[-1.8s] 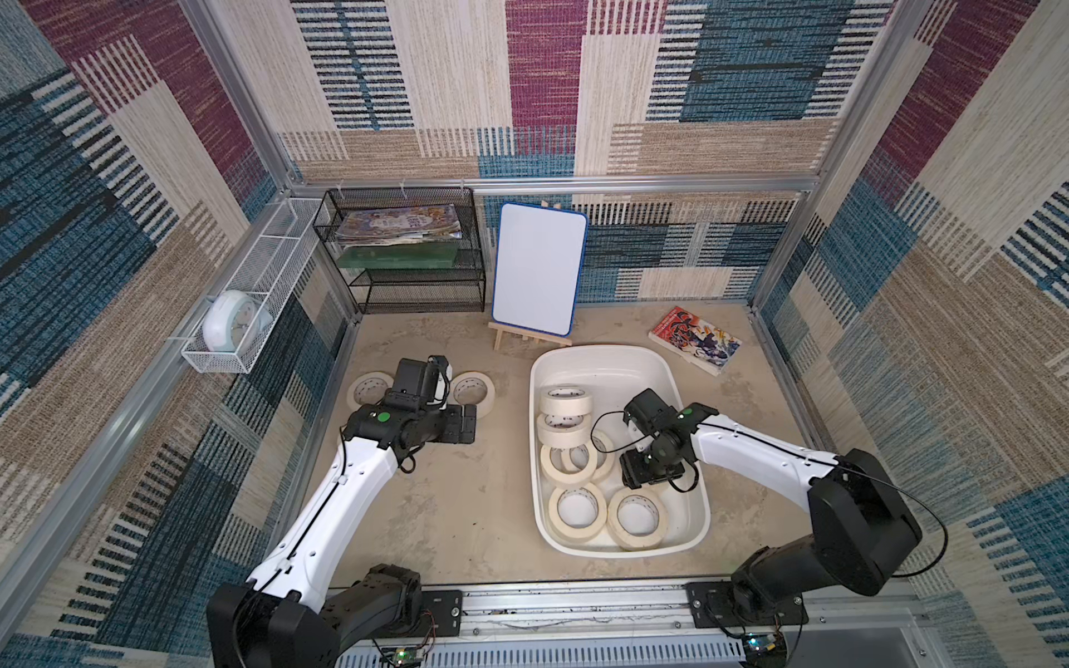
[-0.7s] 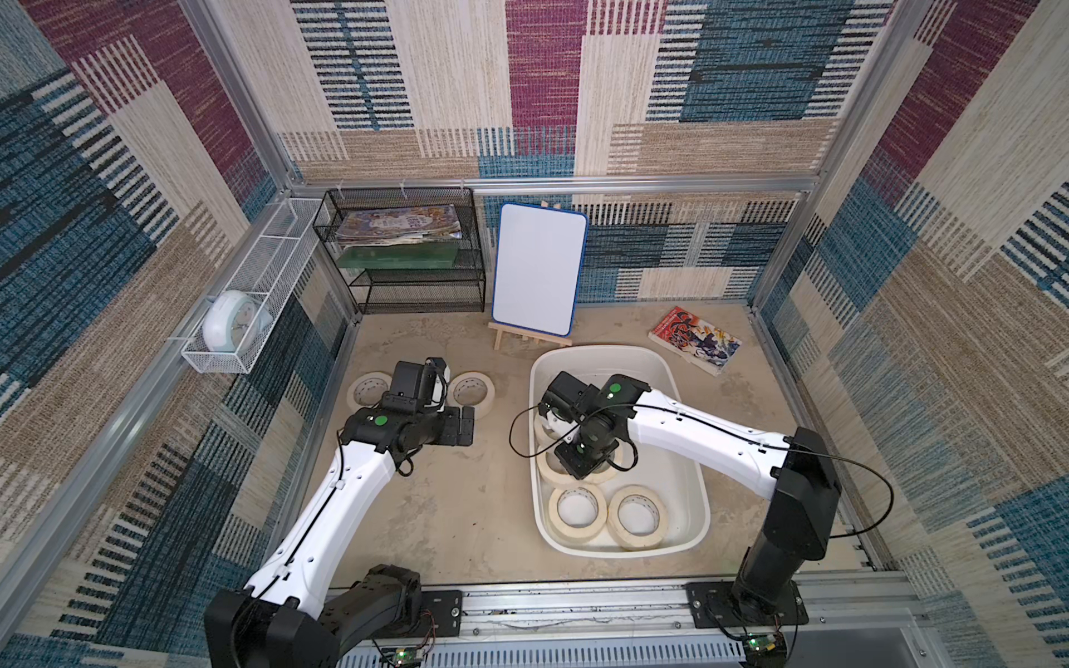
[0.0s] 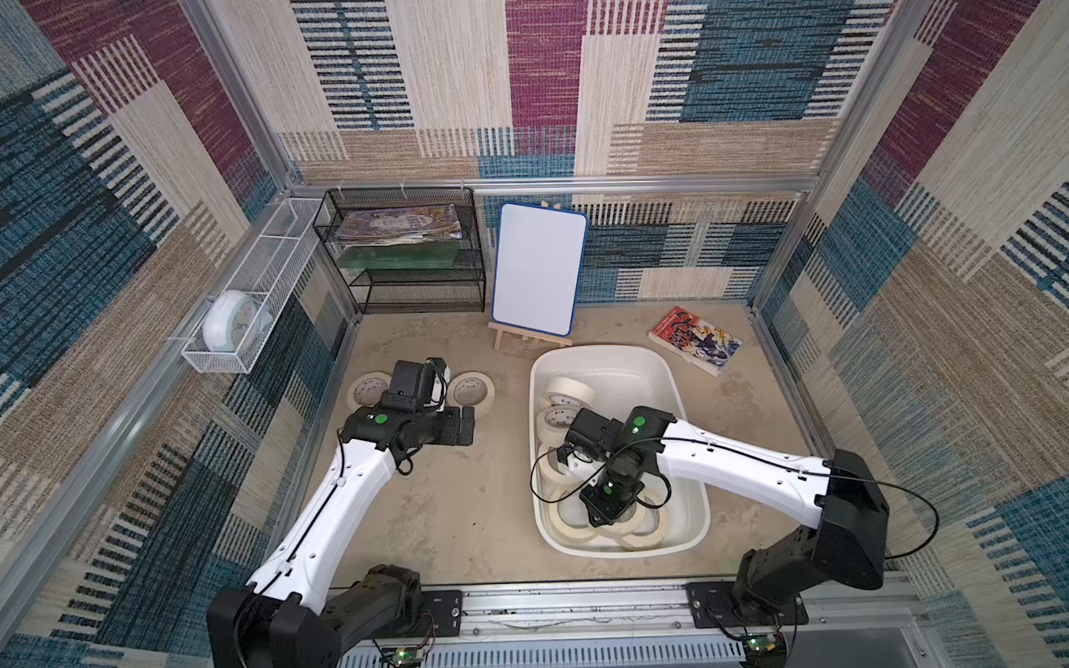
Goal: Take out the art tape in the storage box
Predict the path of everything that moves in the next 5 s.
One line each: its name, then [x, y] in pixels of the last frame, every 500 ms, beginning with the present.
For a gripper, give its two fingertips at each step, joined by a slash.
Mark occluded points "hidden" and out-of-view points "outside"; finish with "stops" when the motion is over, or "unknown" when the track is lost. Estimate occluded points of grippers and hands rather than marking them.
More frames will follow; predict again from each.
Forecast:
cream masking tape roll: [610, 508] [605, 516] [606, 510] [585, 454] [567, 428] [565, 426] [567, 416] [580, 401] [589, 392] stops
robot's left gripper: [428, 422]/[473, 424] [428, 423]/[474, 424] [434, 423]/[478, 425] [479, 406]/[523, 418] [516, 411]/[558, 425] [542, 413]/[549, 415] [544, 400]/[552, 402] [556, 386]/[565, 389] [567, 378]/[576, 380] stops
robot's right gripper: [594, 523]/[600, 517] [604, 499]/[629, 480] [618, 506]/[632, 498] [601, 439]/[609, 434] [578, 421]/[587, 416] [576, 421]/[584, 416] [573, 409]/[611, 392] [579, 397]/[614, 379] [587, 384]/[628, 371] [589, 384]/[631, 371] [593, 391]/[635, 378]

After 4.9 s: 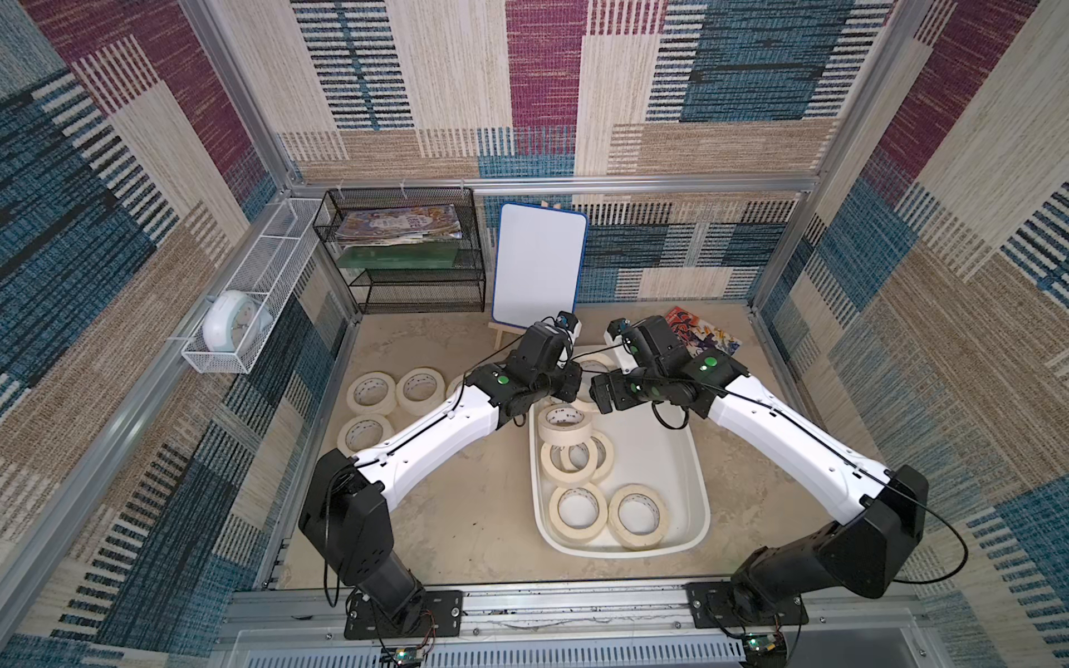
cream masking tape roll: [591, 389] [580, 394] [569, 399] [560, 402] [563, 399] [566, 396] [565, 398] [565, 402] [582, 415] [601, 430] [618, 440]
robot's left gripper: [563, 372]/[572, 375] [551, 374]/[560, 377] [543, 386]/[552, 390] [533, 386]/[542, 389] [530, 383]/[539, 387] [530, 373]/[539, 379] [531, 366]/[539, 372] [532, 369]/[541, 375] [554, 376]/[568, 386] [532, 369]/[566, 392] [518, 390]/[550, 409]
robot's right gripper: [593, 390]/[635, 377] [584, 395]/[623, 377] [576, 397]/[613, 378] [570, 401]/[607, 384] [568, 403]/[605, 389] [567, 399]/[597, 387] [569, 394]/[599, 384] [568, 401]/[593, 385] [589, 411]/[609, 402] [614, 424]/[640, 418] [638, 405]/[666, 401]

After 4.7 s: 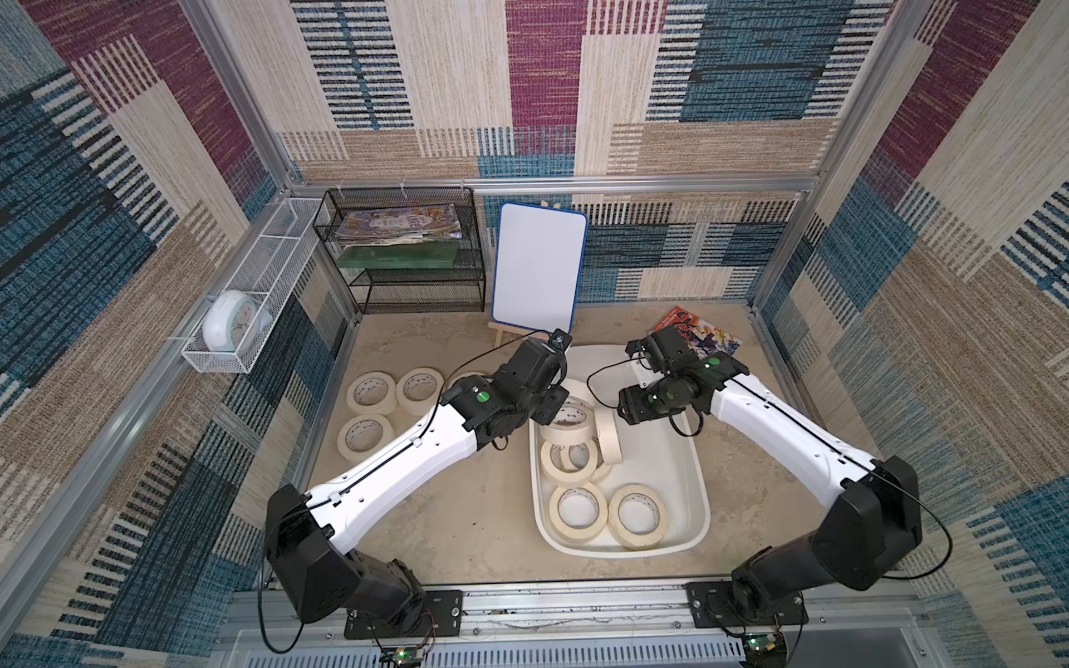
cream masking tape roll: [608, 436] [624, 444] [640, 451] [646, 454] [645, 454] [643, 454] [644, 455] [628, 424] [609, 398] [602, 402] [594, 405]
robot's left gripper: [527, 373]/[557, 393] [517, 394]/[550, 412] [520, 401]/[552, 419] [515, 407]/[547, 425] [509, 405]/[541, 423] [511, 402]/[543, 419] [508, 403]/[540, 420] [511, 401]/[543, 417] [550, 399]/[581, 412] [561, 399]/[593, 408] [574, 395]/[582, 396]
robot's right gripper: [620, 412]/[646, 406] [642, 426]/[670, 423] [635, 443]/[660, 441] [642, 434]/[673, 429] [632, 440]/[662, 435] [635, 418]/[669, 413] [639, 449]/[670, 444] [650, 413]/[659, 412] [619, 399]/[628, 397] [614, 398]/[624, 395] [610, 401]/[619, 398]

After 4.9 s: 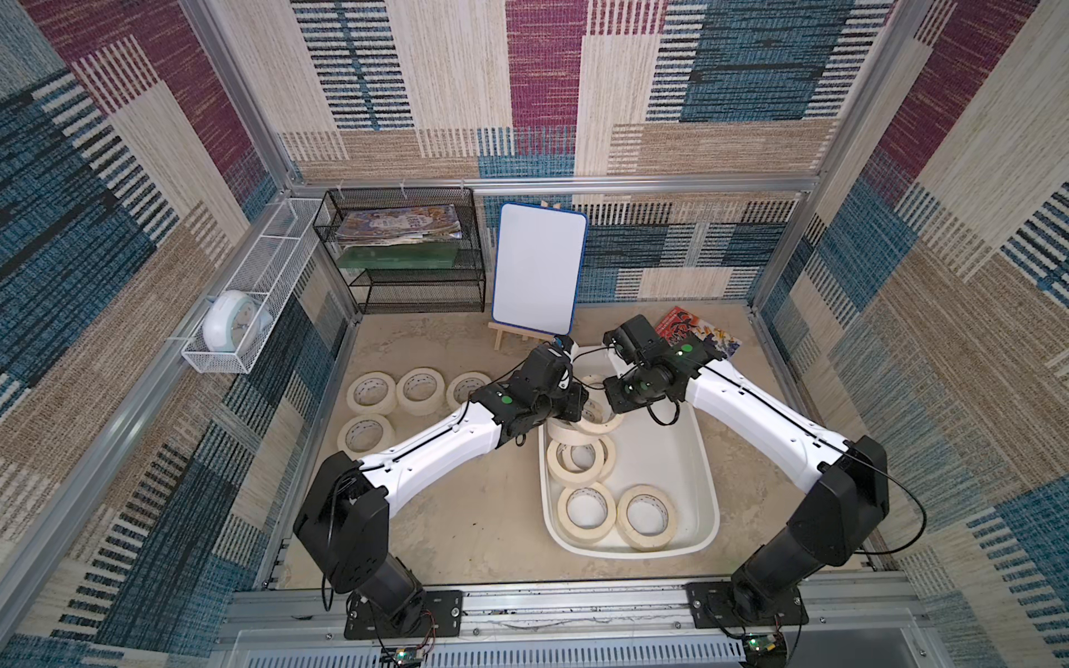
cream masking tape roll: [596, 406] [583, 404] [578, 391] [526, 399] [431, 441] [418, 441] [416, 438] hidden hidden hidden [416, 438]
cream masking tape roll: [646, 516] [646, 516] [646, 516] [646, 516] [646, 516] [646, 516] [646, 516] [643, 500] [639, 484] [630, 456] [604, 396]
robot's left gripper: [575, 394]/[587, 396] [559, 393]/[570, 396] [548, 378]/[559, 382] [498, 390]/[509, 392] [404, 451]/[414, 446] [394, 456]/[403, 451] [380, 455]/[409, 441] [397, 421]/[434, 409] [428, 415]/[466, 408] [440, 401]/[480, 398] [534, 402]/[571, 411]
robot's right gripper: [612, 401]/[621, 398] [597, 395]/[630, 387] [597, 379]/[626, 374] [618, 365]/[651, 364] [635, 368]/[669, 367] [632, 388]/[665, 385] [635, 448]/[669, 443] [653, 505]/[688, 497] [658, 513]/[676, 509] [651, 446]/[659, 444] [621, 387]/[630, 385]

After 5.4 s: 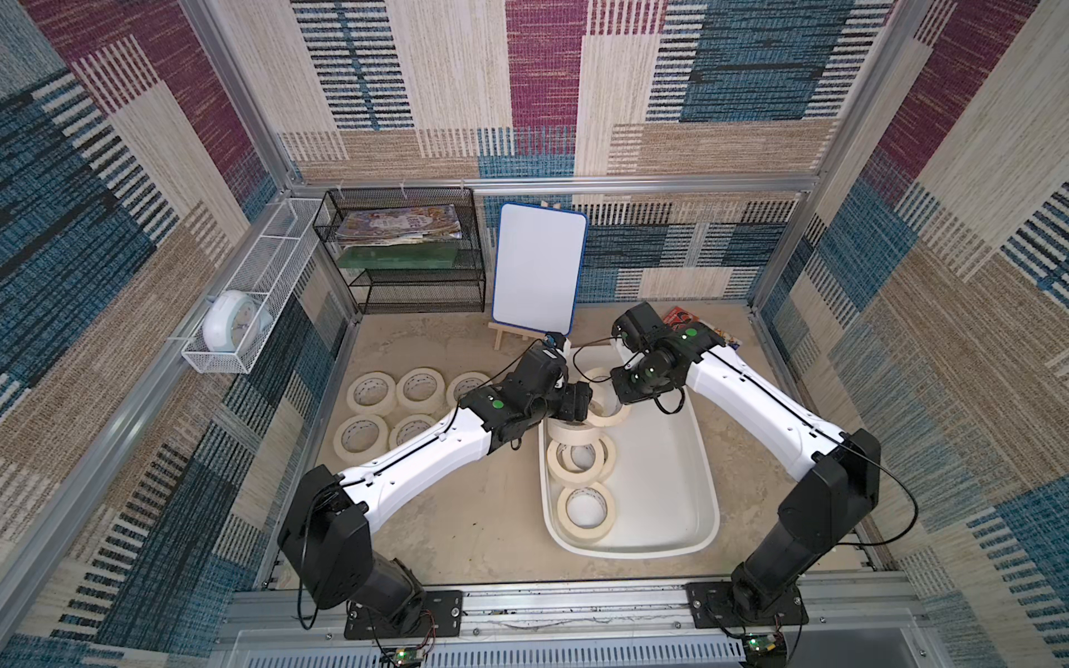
cream masking tape roll: [603, 396] [601, 396] [586, 394] [541, 379] [479, 410] [474, 439] [475, 437] [473, 434] [473, 434] hidden hidden
cream masking tape roll: [576, 458] [576, 458] [576, 458] [576, 458] [576, 458] [576, 458] [576, 458] [576, 458] [576, 458] [574, 448] [572, 430]
robot's left gripper: [556, 387]/[591, 393] [576, 389]/[589, 391] [569, 390]/[577, 392] [537, 379]/[546, 380] [432, 407]/[442, 405] [453, 447]/[461, 445] [452, 438]/[460, 437] [441, 425]/[466, 421] [446, 417]/[477, 414] [468, 415]/[499, 415] [521, 413]/[549, 415]
robot's right gripper: [621, 394]/[630, 392] [622, 392]/[630, 390] [607, 384]/[639, 378] [613, 367]/[648, 363] [619, 378]/[653, 374] [615, 390]/[648, 385] [604, 438]/[632, 430] [591, 452]/[613, 447] [588, 458]/[602, 455] [592, 435]/[599, 434] [588, 417]/[596, 414]

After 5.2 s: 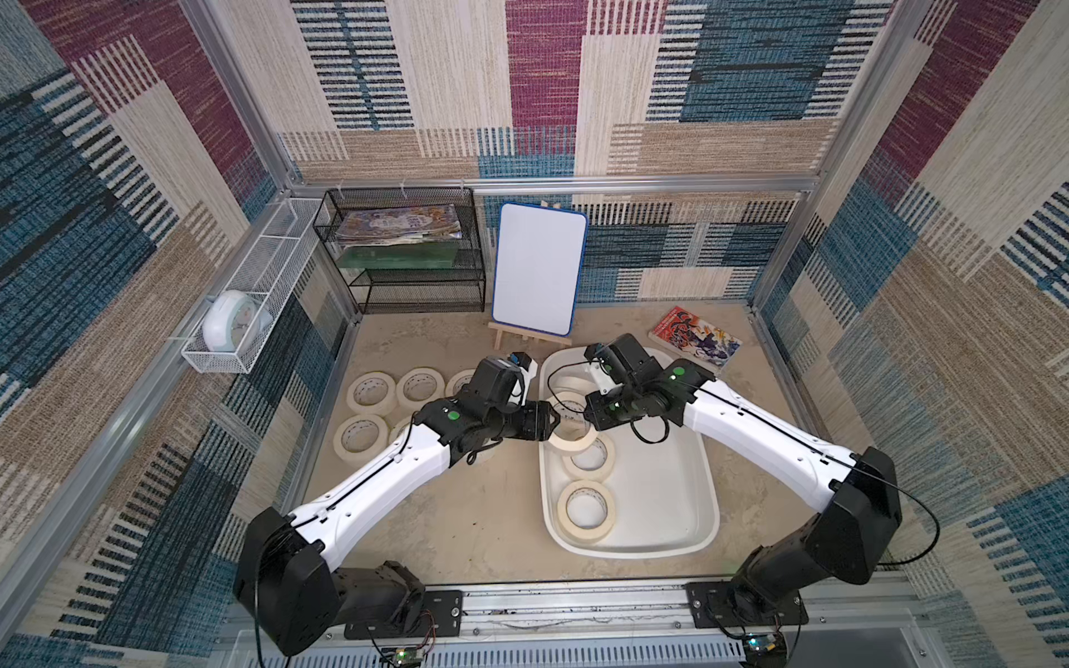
cream masking tape roll: [571, 423] [567, 423] [562, 424] [515, 430] [461, 480] [464, 491] stops
cream masking tape roll: [573, 417] [574, 426] [574, 434] stops
robot's left gripper: [532, 417]/[559, 419] [544, 416]/[552, 417] [540, 418]/[549, 419] [489, 423]/[498, 423] [430, 502]/[440, 497] [440, 504]/[449, 499] [439, 496]/[454, 489] [444, 472]/[466, 464] [462, 438]/[485, 434] [497, 410]/[523, 410] [540, 402]/[571, 407]
robot's right gripper: [586, 415]/[593, 413] [582, 413]/[591, 411] [573, 407]/[606, 397] [596, 393]/[630, 385] [601, 397]/[633, 389] [605, 400]/[637, 393] [594, 404]/[625, 395] [582, 411]/[612, 396] [576, 397]/[600, 383] [594, 387]/[609, 381] [585, 410]/[598, 406]

